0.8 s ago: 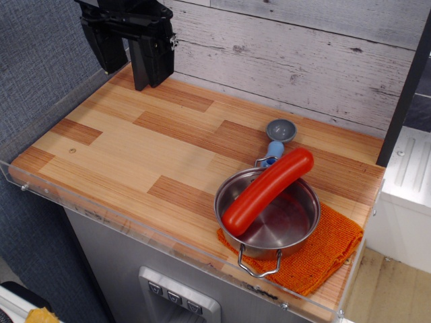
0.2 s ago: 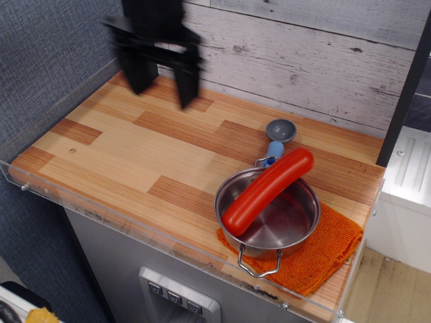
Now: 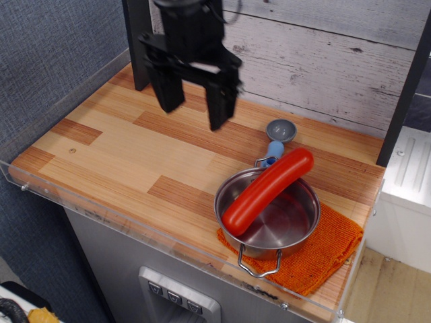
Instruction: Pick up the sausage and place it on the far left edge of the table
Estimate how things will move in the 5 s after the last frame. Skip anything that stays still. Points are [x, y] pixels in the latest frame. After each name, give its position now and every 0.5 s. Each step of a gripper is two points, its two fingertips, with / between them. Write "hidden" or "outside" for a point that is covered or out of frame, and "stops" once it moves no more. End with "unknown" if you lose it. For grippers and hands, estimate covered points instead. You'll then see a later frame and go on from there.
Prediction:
red sausage: [267, 190] [267, 190] [267, 190] [276, 197] [297, 164] [232, 106] [164, 101] [128, 92] [127, 106] [133, 116] [137, 118]
black robot gripper: [170, 112]/[216, 130] [216, 148]/[260, 173] [240, 184]/[281, 214] [245, 203]/[273, 224] [265, 172]/[291, 189] [202, 120]/[227, 131] [137, 114]/[160, 122] [104, 104]/[125, 111] [104, 113]/[125, 120] [109, 125]/[140, 137] [106, 89]/[143, 104]

